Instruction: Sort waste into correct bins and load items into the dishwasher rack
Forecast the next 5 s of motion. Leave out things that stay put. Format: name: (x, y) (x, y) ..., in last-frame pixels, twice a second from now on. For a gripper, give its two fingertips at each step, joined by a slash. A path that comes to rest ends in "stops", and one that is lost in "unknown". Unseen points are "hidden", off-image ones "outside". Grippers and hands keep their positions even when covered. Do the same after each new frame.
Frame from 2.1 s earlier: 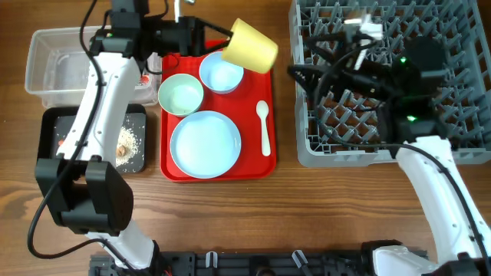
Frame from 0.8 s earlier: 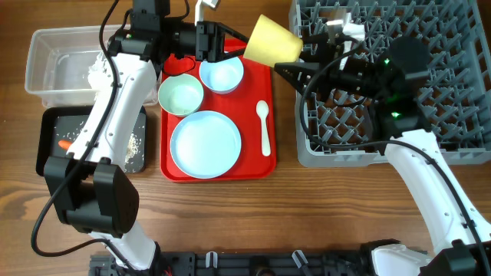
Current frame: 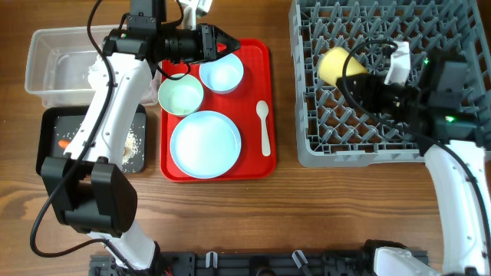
yellow cup: (342, 67) (360, 106) (357, 132) (351, 139) stops
light blue bowl: (222, 72) (222, 72) (222, 72) (222, 72) (222, 72) (221, 73) (221, 74) (226, 79) hidden hidden (345, 20)
robot's left gripper: (233, 46)/(239, 45) (220, 52)/(226, 50) (211, 54)/(221, 51) (209, 59)/(222, 55) (140, 52)/(172, 38) (74, 57)/(107, 34) stops
robot's right gripper: (339, 82)/(359, 83) (365, 109)/(390, 115) (348, 131)/(376, 136) (341, 96)/(380, 104) (250, 55)/(287, 55) (213, 81)/(242, 80) (231, 82)/(247, 84) (245, 83)/(245, 83) (334, 1)/(335, 1) outside (347, 5)/(347, 5)

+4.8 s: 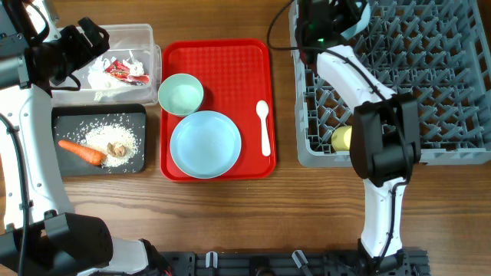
light blue bowl: (351, 18) (336, 24) (326, 36) (316, 48) stops
pale green bowl: (181, 94) (181, 94) (181, 94) (181, 94) (181, 94) (183, 92) (186, 92) (260, 32) (387, 61) (353, 75) (346, 78)
robot's right gripper: (361, 1)/(361, 1) (344, 11)/(346, 8) (297, 23)/outside (246, 54)/(276, 32) (198, 88)/(216, 82) (203, 94)/(209, 93) (208, 92)/(208, 92) (295, 33)/(295, 33) (393, 66)/(393, 67) (360, 67)/(361, 67) (351, 68)/(351, 68)

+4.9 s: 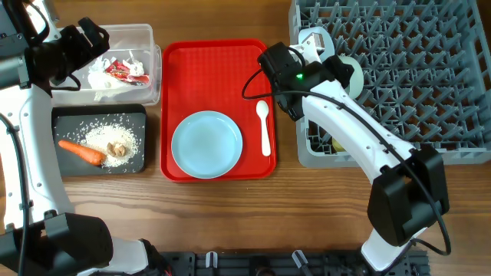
pale green bowl: (345, 79) (347, 76) (350, 75) (350, 77) (347, 81) (328, 96) (322, 100) stops
robot's right gripper: (351, 68)/(351, 68) (352, 65)/(352, 65) (359, 66)/(360, 66) (366, 65)/(366, 65) (350, 70)/(350, 70) (311, 81)/(320, 71) (244, 98)/(257, 86) (218, 128)/(235, 124) (234, 127)/(247, 127) (233, 129)/(242, 129) (233, 135)/(243, 135)

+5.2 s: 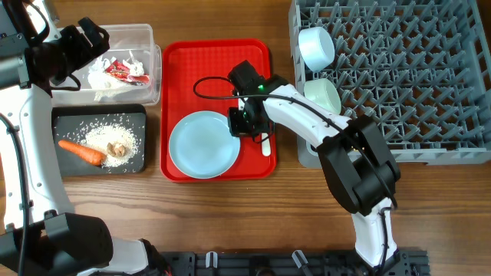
light blue plate: (204, 144) (211, 112) (226, 60) hidden hidden (366, 32) (365, 46) stops
robot's right gripper: (236, 134)/(238, 134) (232, 125)/(232, 125) (261, 63)/(262, 63) outside (401, 6)/(401, 6) (381, 25)/(385, 24) (352, 49)/(385, 40) (282, 45)/(320, 32) (230, 117)/(256, 106) (247, 130)/(269, 122) (255, 129)/(260, 127)

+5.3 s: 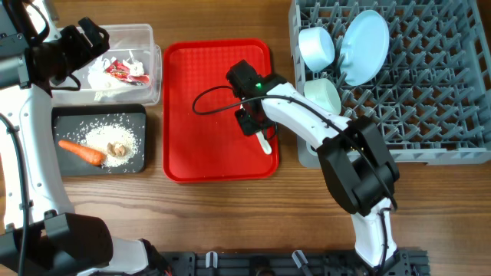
white plastic spoon: (255, 129) (252, 135) (251, 138) (254, 138) (259, 137) hidden (381, 92) (374, 101) (371, 103) stops
robot's right gripper: (255, 126)/(256, 125) (258, 130)/(258, 130) (235, 123)/(253, 110) (236, 126)/(244, 119) (246, 126)/(247, 126) (288, 52)/(290, 52) (395, 69)/(397, 70) (398, 92)/(399, 93) (401, 73)/(410, 100) (382, 58)/(414, 83) (396, 101)/(450, 105)

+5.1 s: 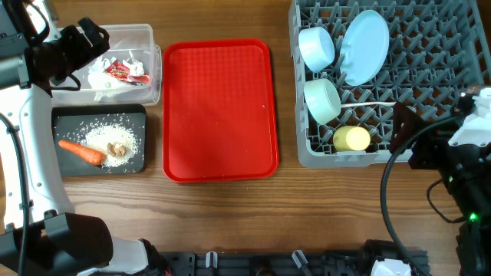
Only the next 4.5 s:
robot's left gripper: (74, 57)/(107, 34) (74, 57)/(107, 34) (74, 57)/(107, 34) (74, 57)/(107, 34) (74, 57)/(107, 34) (110, 50)/(156, 46) (126, 131)/(168, 134) (132, 144)/(171, 145) stops
robot's right gripper: (396, 104)/(452, 105) (362, 131)/(409, 126) (347, 142)/(389, 137) stops

